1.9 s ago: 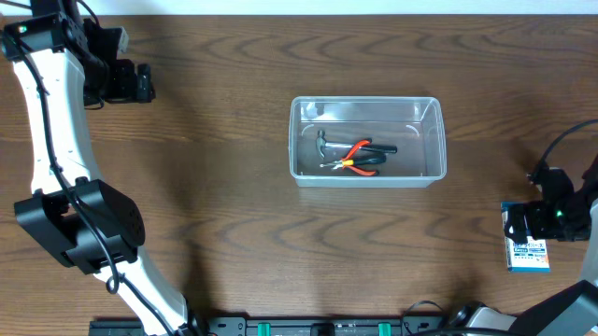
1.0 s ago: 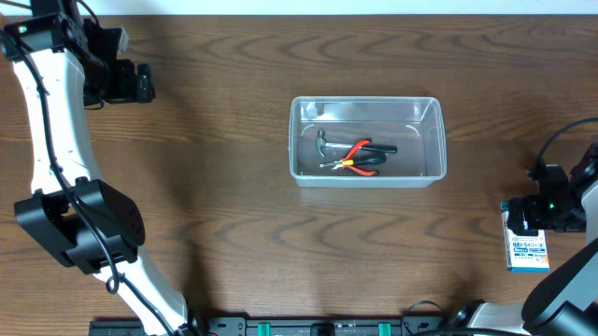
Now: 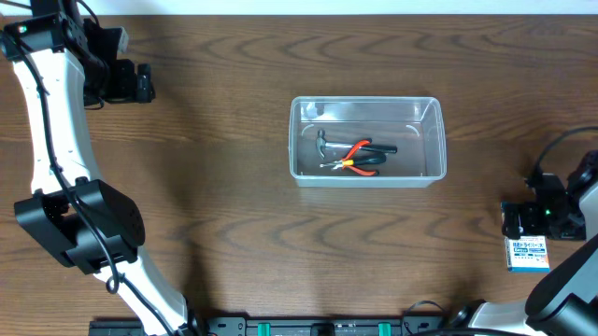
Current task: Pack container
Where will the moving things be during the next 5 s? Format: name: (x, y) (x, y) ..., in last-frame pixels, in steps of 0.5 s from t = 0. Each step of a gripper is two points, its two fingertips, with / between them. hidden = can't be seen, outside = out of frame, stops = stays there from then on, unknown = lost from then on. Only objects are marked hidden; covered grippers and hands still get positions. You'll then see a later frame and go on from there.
right gripper: (502, 222)/(546, 220) (502, 230)/(547, 228) (500, 233)/(546, 231) (503, 235)/(548, 233) (504, 235)/(548, 233) (504, 235)/(548, 233) (504, 235)/(548, 233) (503, 233)/(548, 231) (502, 229)/(547, 227) stops

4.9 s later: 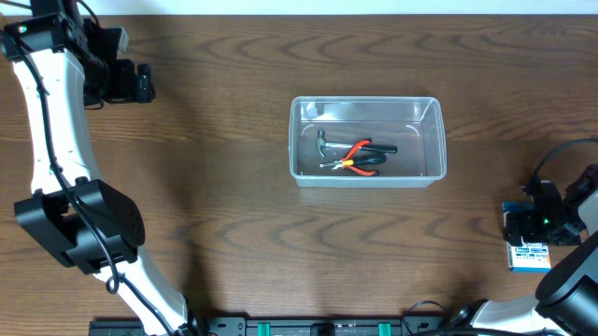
blue and white box: (527, 237) (528, 237) (535, 211) (543, 185) (520, 160) (451, 135) (390, 119) (376, 135) (367, 151) (363, 159) (363, 160)
right gripper: (503, 229)/(546, 227) (506, 230)/(547, 228) (515, 207)/(554, 203) (523, 184)/(562, 179) (503, 164)/(537, 152) (442, 147)/(463, 123) (388, 138)/(398, 103) (376, 152)/(384, 118) (376, 159)/(384, 122) (371, 141)/(381, 101) (429, 108)/(448, 70)

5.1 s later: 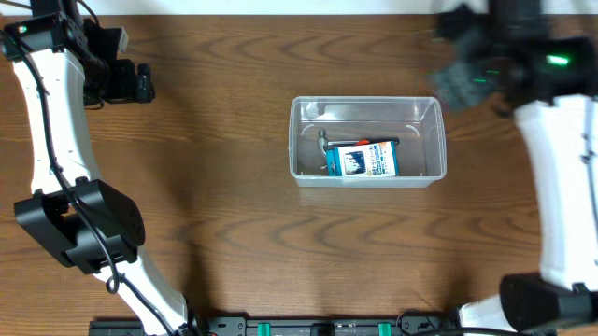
right gripper: (444, 101)/(464, 63) (491, 125)/(509, 96) (538, 149)/(553, 128) (585, 174)/(596, 161) (563, 196)/(596, 192) (557, 205)/(596, 202) (562, 198)/(596, 197) (546, 202)/(593, 201) (552, 214)/(595, 211) (550, 225)/(593, 223) (560, 227)/(595, 226)

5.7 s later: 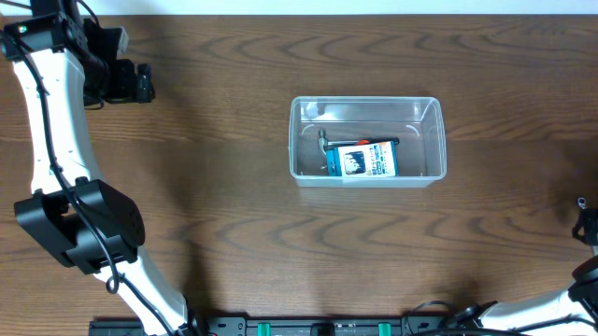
small silver wrench: (591, 233) (591, 233) (591, 233) (591, 233) (591, 233) (591, 233) (590, 232) (582, 202) (566, 128) (461, 110) (382, 114)
right gripper: (573, 231)/(596, 230) (568, 234)/(596, 230) (568, 234)/(596, 230) (565, 234)/(596, 231) (565, 235)/(596, 231) (572, 234)/(596, 230) (581, 232)/(595, 229) (578, 202)/(587, 199) (562, 131)/(570, 126) (461, 115)/(465, 107) (384, 119)/(386, 110)

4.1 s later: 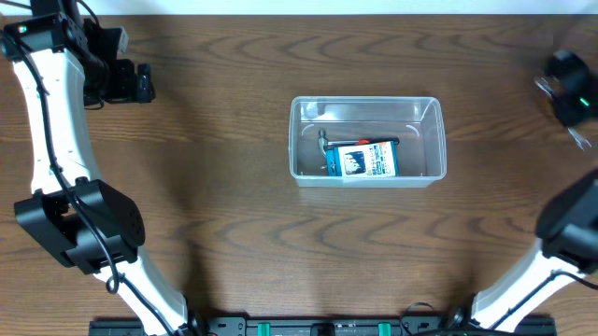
small silver wrench: (562, 113) (436, 110) (381, 117) (378, 144) (378, 167) (377, 175) stops
right gripper: (559, 117)/(567, 111) (436, 114)/(440, 106) (383, 121)/(385, 113) (381, 142)/(385, 126) (372, 140)/(379, 118) (374, 101)/(373, 76) (439, 75)/(452, 59) (509, 107)/(565, 109) (500, 136)/(561, 138) (491, 165)/(557, 168) (485, 182)/(554, 185)

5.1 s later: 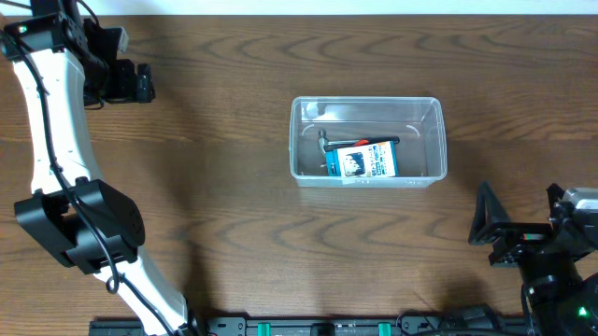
left gripper: (152, 91)/(105, 91) (152, 91)/(105, 91) (152, 91)/(105, 91) (152, 91)/(105, 91) (152, 91)/(105, 91) (152, 91)/(105, 91) (152, 91)/(105, 91) (152, 91)/(105, 91) (152, 91)/(105, 91) (184, 125)/(133, 120) (227, 196)/(172, 185)
right gripper: (485, 182)/(553, 185) (516, 208)/(591, 220) (504, 211)/(579, 221) (479, 200)/(547, 206) (455, 189)/(515, 192) (446, 185)/(503, 186) stops

